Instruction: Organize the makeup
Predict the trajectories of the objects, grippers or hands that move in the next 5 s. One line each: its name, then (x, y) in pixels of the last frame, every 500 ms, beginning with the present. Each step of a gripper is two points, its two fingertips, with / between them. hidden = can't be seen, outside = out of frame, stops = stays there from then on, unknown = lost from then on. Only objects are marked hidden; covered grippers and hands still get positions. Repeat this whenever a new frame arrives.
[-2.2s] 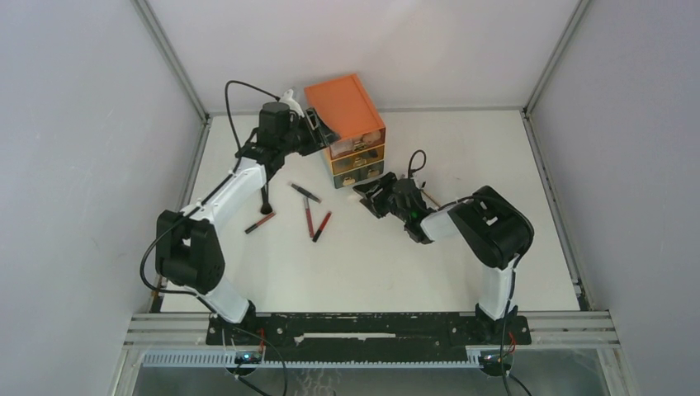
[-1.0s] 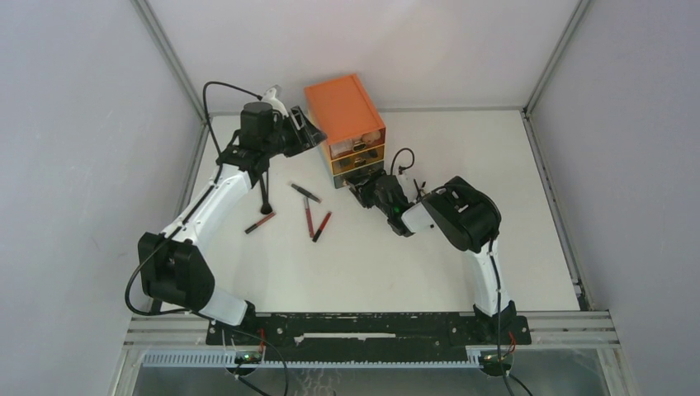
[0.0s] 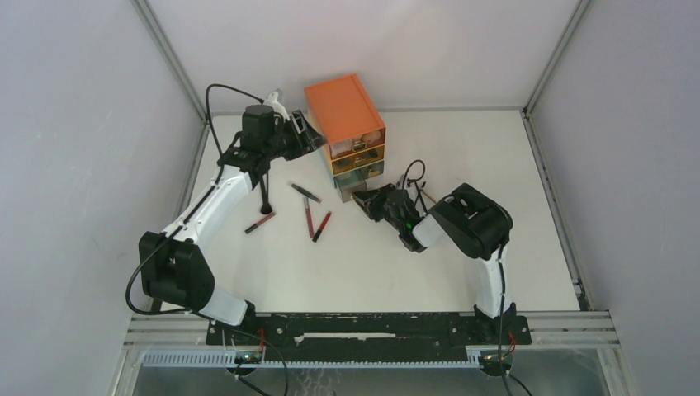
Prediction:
small clear drawer with gold handle: (349, 183) (351, 185) (352, 187) (352, 187) (353, 188) (354, 190) (354, 193) (355, 194) stops
robot's left gripper: (311, 146)/(325, 140) (310, 148)/(325, 142) (301, 146)/(318, 140) (306, 152)/(328, 150) (315, 160)/(336, 160) (316, 162)/(337, 161) (316, 161)/(338, 160) (316, 161)/(338, 160) (316, 161)/(337, 161) (297, 146)/(323, 146) (250, 191)/(269, 184)
robot's right gripper: (355, 193)/(356, 197) (364, 211)/(366, 214) (364, 182)/(377, 189) (364, 181)/(379, 186) (362, 189)/(375, 193) (363, 193)/(374, 197) (363, 189)/(377, 192) (362, 199)/(375, 202) (366, 204)/(380, 206) (387, 170)/(405, 174) (404, 186)/(421, 190)

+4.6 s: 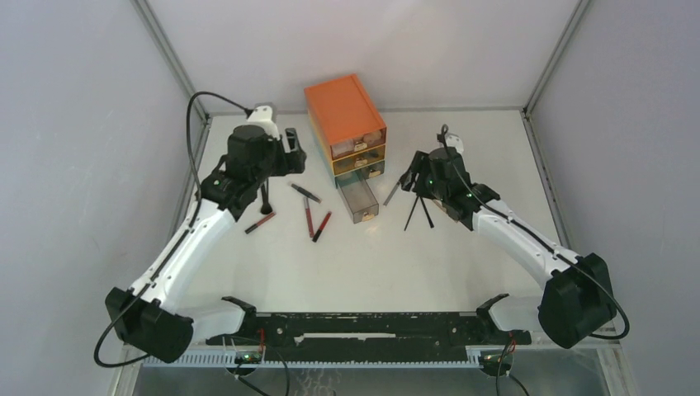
large black powder brush: (264, 193) (263, 193) (263, 193) (261, 193) (258, 189) (256, 182) (274, 182) (322, 194) (364, 205) stops
robot's left gripper: (277, 155)/(304, 154) (250, 194)/(266, 188) (251, 187)/(263, 182) (253, 186)/(261, 183) (251, 188)/(256, 186) (254, 187)/(255, 186) (258, 154)/(260, 153) (349, 185)/(350, 184) (362, 192)/(363, 191) (363, 190)/(364, 190) (364, 197)/(365, 197)
robot's right gripper: (402, 179)/(420, 184) (400, 187)/(417, 191) (403, 189)/(420, 192) (404, 192)/(421, 195) (406, 191)/(423, 195) (409, 194)/(426, 198) (412, 196)/(428, 200) (414, 195)/(431, 199) (421, 194)/(439, 199) (418, 194)/(434, 198) (389, 187)/(400, 190)

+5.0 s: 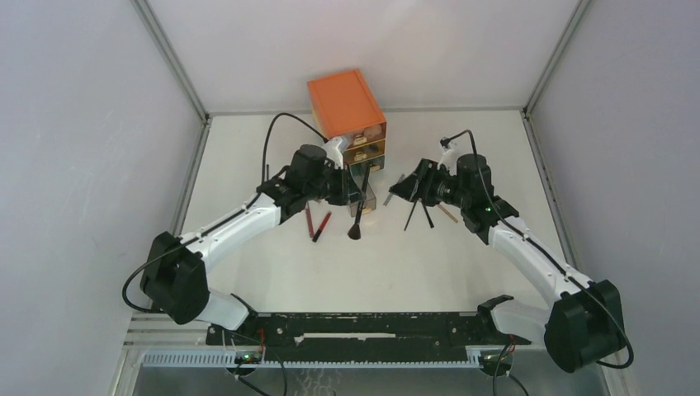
small clear drawer with gold handle: (359, 191) (359, 191) (359, 191) (359, 191) (359, 191) (359, 191) (358, 191) (353, 189) (340, 182) stops
large black powder brush: (360, 206) (358, 210) (357, 214) (356, 208) (355, 201) (353, 199) (351, 201) (349, 196) (341, 175) stops
robot's left gripper: (363, 196)/(365, 197) (364, 203)/(365, 203) (362, 204)/(365, 205) (358, 212)/(365, 215) (360, 212)/(360, 212) (356, 200)/(356, 200) (356, 207)/(356, 207) (354, 199)/(355, 198) (342, 190)/(355, 180) (297, 178)/(313, 173) (259, 201)/(271, 197)
robot's right gripper: (391, 188)/(403, 190) (370, 182)/(379, 186) (366, 189)/(366, 189) (373, 183)/(373, 183) (373, 179)/(382, 185) (419, 163)/(431, 172) (421, 169)/(433, 178) (421, 171)/(433, 180) (421, 173)/(433, 181) (396, 194)/(408, 198) (402, 189)/(414, 193)

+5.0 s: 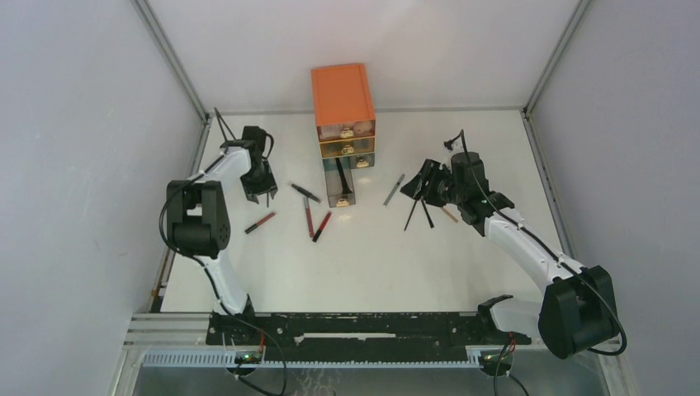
thin black makeup brush: (267, 186) (267, 186) (267, 186) (266, 186) (265, 185) (282, 187) (325, 195) (337, 184) (341, 178) stops
robot's left gripper: (259, 201)/(271, 197) (260, 196)/(268, 194) (262, 184)/(270, 182) (264, 189)/(266, 189) (266, 194)/(266, 194) (277, 186)/(277, 186) (325, 202)/(325, 202) (340, 187)/(340, 187) (335, 185)/(338, 184) (305, 168)/(310, 166) (286, 145)/(291, 142)
robot's right gripper: (402, 189)/(414, 193) (402, 190)/(415, 194) (403, 189)/(415, 193) (404, 188)/(416, 191) (404, 187)/(416, 191) (404, 188)/(416, 191) (404, 188)/(416, 191) (410, 184)/(422, 188) (411, 186)/(423, 190) (385, 197)/(398, 199) (352, 186)/(361, 188)

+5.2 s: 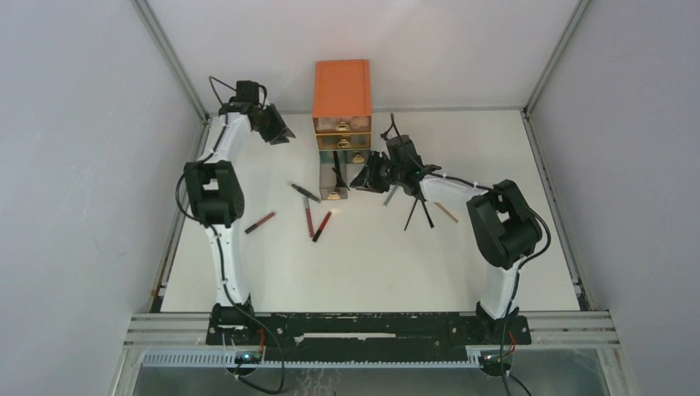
small clear drawer with gold handle: (334, 176) (334, 176) (339, 177) (350, 179) (354, 179) stops
large black powder brush: (338, 170) (338, 170) (343, 170) (353, 172) (356, 173) stops
thin black makeup brush: (340, 179) (340, 179) (347, 180) (357, 180) stops
robot's left gripper: (290, 140)/(295, 136) (310, 132)/(315, 128) (318, 141)/(322, 138) (330, 159)/(335, 156) (308, 150)/(313, 148) (305, 158)/(311, 155) (297, 163)/(303, 160) (290, 171)/(296, 168) stops
robot's right gripper: (351, 185)/(356, 186) (345, 178)/(345, 178) (363, 183)/(365, 184) (369, 188)/(370, 189) (370, 185)/(371, 185) (363, 194)/(363, 194) (361, 181)/(363, 182) (353, 170)/(361, 170) (356, 184)/(365, 182) (356, 186)/(361, 184) (355, 178)/(362, 174)

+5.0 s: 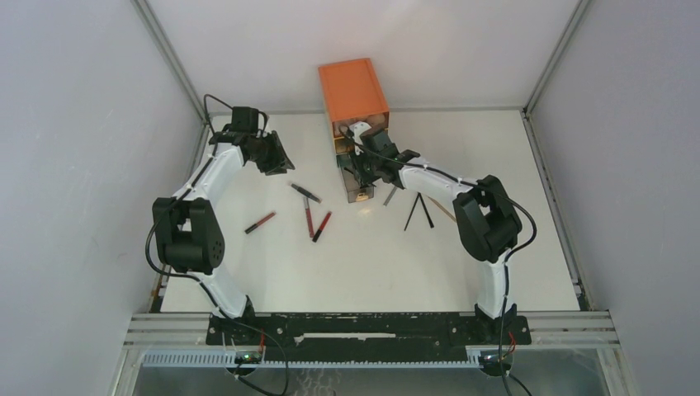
robot's left gripper: (287, 170)/(293, 167) (287, 170)/(292, 167) (286, 170)/(292, 167) (287, 170)/(292, 167) (287, 173)/(293, 170) (287, 173)/(293, 170) (288, 173)/(293, 170) (288, 173)/(294, 170) (288, 173)/(294, 170) (287, 175)/(294, 171) (261, 201)/(274, 198)
robot's right gripper: (355, 177)/(363, 174) (356, 181)/(364, 176) (359, 180)/(360, 179) (366, 175)/(371, 173) (373, 177)/(382, 177) (368, 186)/(373, 187) (370, 185)/(372, 185) (373, 181)/(373, 181) (368, 176)/(368, 176) (346, 172)/(359, 170) (382, 166)/(396, 166)

